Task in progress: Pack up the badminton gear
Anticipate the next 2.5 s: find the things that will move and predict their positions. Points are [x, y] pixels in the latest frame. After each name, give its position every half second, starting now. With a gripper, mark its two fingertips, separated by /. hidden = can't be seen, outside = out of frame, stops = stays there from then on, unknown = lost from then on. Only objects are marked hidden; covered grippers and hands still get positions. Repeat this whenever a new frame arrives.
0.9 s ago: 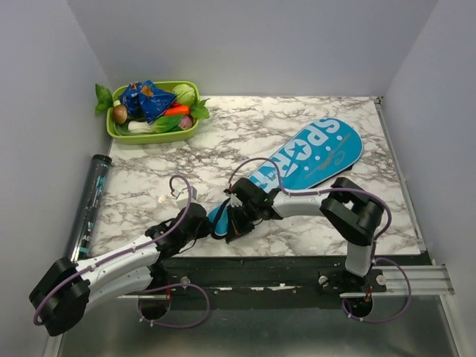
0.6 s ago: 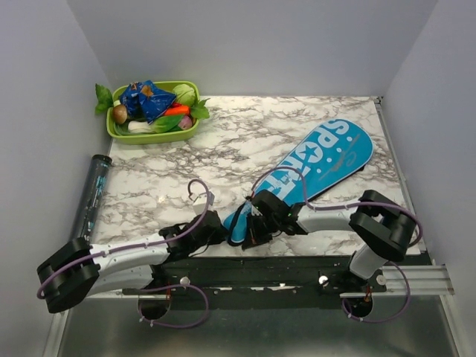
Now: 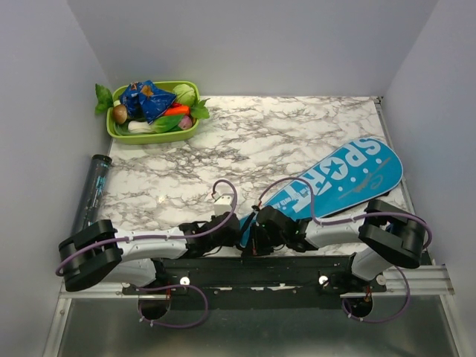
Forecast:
robot's left gripper: [241, 235]/[241, 235] [244, 242]/[244, 242] [253, 261]/[253, 261] [243, 242]/[243, 242] [218, 206]/[243, 211] [217, 202]/[243, 208]
robot's right gripper: [242, 255]/[242, 255] [244, 253]/[244, 253] [244, 239]/[249, 239] [260, 231]/[273, 230] [270, 210]/[293, 206] [281, 203]/[305, 197]

